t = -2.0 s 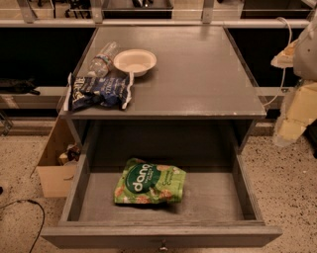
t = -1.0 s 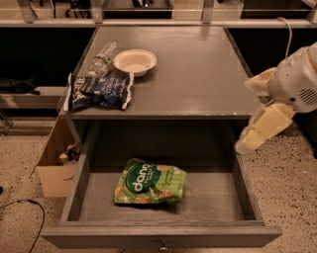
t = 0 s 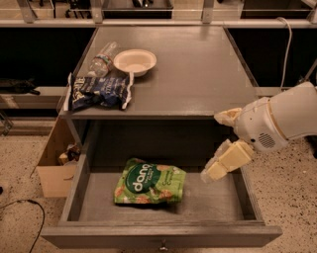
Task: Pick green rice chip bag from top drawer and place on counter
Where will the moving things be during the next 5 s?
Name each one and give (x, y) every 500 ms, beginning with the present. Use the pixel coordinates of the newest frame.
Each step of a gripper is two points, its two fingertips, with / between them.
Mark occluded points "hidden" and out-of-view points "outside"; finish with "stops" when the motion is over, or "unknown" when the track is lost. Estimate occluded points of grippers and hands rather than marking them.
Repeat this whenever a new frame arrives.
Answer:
green rice chip bag: (149, 183) (149, 183) (149, 183) (149, 183) (149, 183) (149, 183) (149, 183) (149, 183) (149, 183) (147, 184) (143, 186)
robot gripper: (205, 178)/(215, 117) (193, 187)/(203, 127) (182, 196)/(191, 138) (161, 206)/(171, 154) (141, 210)/(151, 162) (143, 208)/(154, 161) (153, 202)/(161, 158) (171, 209)/(180, 161) (175, 213)/(183, 164) (172, 212)/(179, 168) (169, 203)/(174, 176)

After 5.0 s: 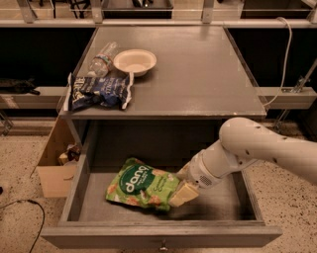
robot gripper: (169, 203)/(174, 176) (171, 194)/(173, 188) (172, 192)/(173, 188) (173, 189)/(174, 185) (177, 185)/(178, 182) (190, 179)/(190, 175) (194, 177)/(194, 173) (194, 188)/(195, 164) (197, 203)/(200, 149) (185, 203)/(192, 152) (166, 199)/(182, 154)

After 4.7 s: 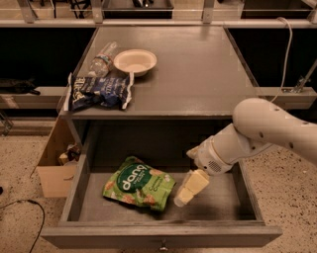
green rice chip bag: (139, 185) (139, 185) (139, 185) (138, 185) (138, 184) (138, 182) (138, 179) (139, 178) (140, 178) (140, 179) (157, 179)
robot gripper: (178, 203)/(187, 154) (160, 197)/(179, 154) (152, 197)/(174, 158) (149, 200)/(172, 164) (147, 204)/(170, 171) (147, 201)/(165, 176) (148, 198)/(159, 180) (152, 192)/(158, 184) (156, 187)/(158, 185) (157, 188)/(159, 185) (175, 181)/(177, 178)

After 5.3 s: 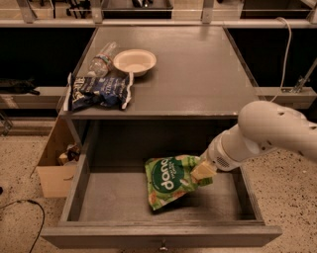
green rice chip bag: (174, 179) (200, 169) (216, 158) (224, 149) (226, 141) (244, 108) (251, 93) (233, 89) (215, 86) (197, 76) (187, 67)
robot gripper: (191, 175)/(193, 171) (217, 164)/(219, 159) (234, 151)/(237, 146) (243, 139)/(245, 134) (242, 130)/(245, 126) (261, 95)/(263, 89) (267, 78)/(269, 72) (246, 75)/(248, 69) (225, 71)/(227, 67) (209, 62)/(211, 58) (199, 52)/(201, 49)

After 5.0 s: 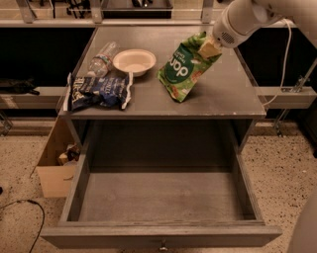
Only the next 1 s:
robot gripper: (199, 52)/(201, 49) (197, 56)/(201, 47) (193, 66)/(203, 40)

